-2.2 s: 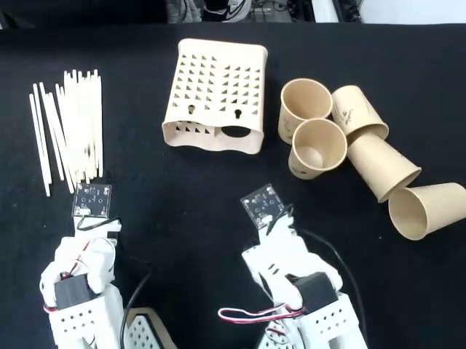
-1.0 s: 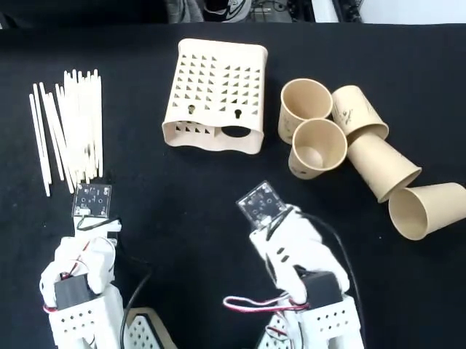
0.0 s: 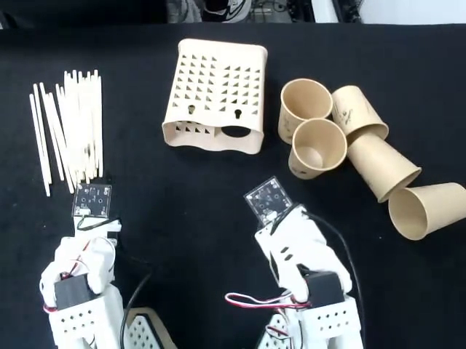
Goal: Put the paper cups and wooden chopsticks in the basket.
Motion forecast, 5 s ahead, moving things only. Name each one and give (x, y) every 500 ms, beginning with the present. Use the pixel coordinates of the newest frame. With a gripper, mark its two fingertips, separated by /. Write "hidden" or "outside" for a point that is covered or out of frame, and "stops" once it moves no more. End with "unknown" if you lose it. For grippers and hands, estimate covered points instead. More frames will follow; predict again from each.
right gripper: (274, 217)/(280, 212) (274, 217)/(280, 212) (274, 217)/(280, 212) (274, 217)/(280, 212) (270, 218)/(283, 202) (266, 213)/(284, 185) (257, 188)/(275, 154) (241, 157)/(257, 129) (234, 140)/(250, 115) (239, 138)/(257, 106) (243, 135)/(261, 100)

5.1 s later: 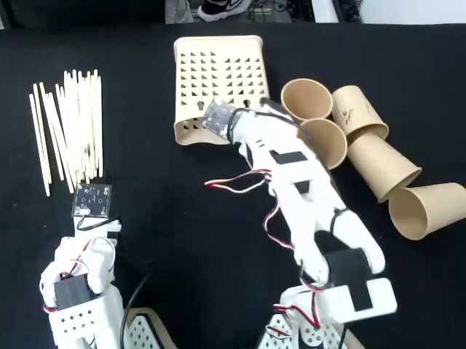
beige perforated plastic basket: (221, 90) (221, 87) (210, 99) (197, 116) (186, 131) (190, 137) (194, 144) stops
brown paper cup: (317, 148) (317, 148) (317, 148) (317, 148) (317, 148) hidden hidden (317, 148) (317, 148) (301, 137) (273, 119)
right gripper: (244, 134)/(262, 100) (245, 123)/(258, 95) (234, 118)/(245, 96) (220, 115)/(229, 100) (210, 112)/(218, 101) (217, 111)/(228, 96) (223, 111)/(238, 90) (272, 141)/(295, 116) (294, 160)/(317, 138) (279, 157)/(297, 140) (256, 147)/(269, 132)

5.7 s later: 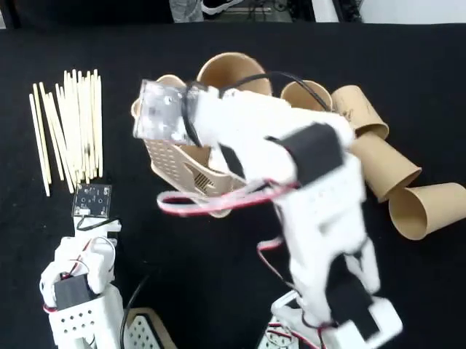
brown paper cup: (234, 93) (231, 110) (229, 126) (222, 137) (216, 144) (216, 144) (216, 144) (216, 144) hidden hidden hidden
brown paper cup: (304, 111) (304, 111) (304, 111) (304, 111) (304, 111) (304, 111) (304, 111) (320, 116) (286, 120) (251, 124) (216, 128)
right gripper: (224, 132)/(231, 122) (221, 145)/(228, 135) (218, 157)/(225, 148) (242, 152)/(256, 116) (272, 142)/(292, 83) (299, 132)/(315, 92) (293, 128)/(307, 111) (303, 121)/(310, 114) (270, 135)/(277, 128) (237, 149)/(244, 142) (205, 164)/(210, 156)

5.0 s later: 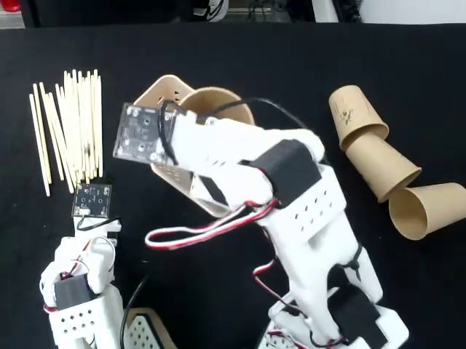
brown paper cup: (429, 210) (429, 210) (429, 210) (429, 210) hidden (429, 210) (430, 212) (433, 215) (398, 215) (340, 195) (283, 163)
brown paper cup: (216, 128) (219, 127) (218, 131) (216, 140) stops
right gripper: (205, 164)/(210, 156) (209, 160)/(216, 149) (222, 154)/(237, 124) (288, 158)/(313, 108) (375, 189)/(406, 156) (400, 214)/(432, 193) (414, 214)/(435, 199) (423, 223)/(435, 216) (408, 231)/(422, 225) (361, 206)/(377, 198) (304, 160)/(315, 151)

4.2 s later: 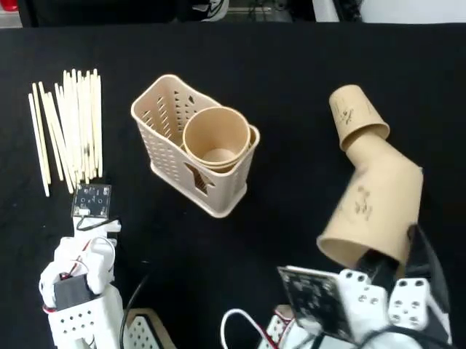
brown paper cup: (374, 214) (317, 182) (261, 150) (224, 132) (219, 135) (216, 137) stops
right gripper: (395, 234)/(414, 226) (338, 188)/(352, 179) (281, 141)/(291, 132) (244, 110)/(256, 99) (236, 102)/(260, 86) (250, 99)/(284, 79) (341, 141)/(380, 122) (391, 190)/(429, 175) (392, 189)/(421, 176) (391, 183)/(414, 172) (390, 185)/(411, 177)

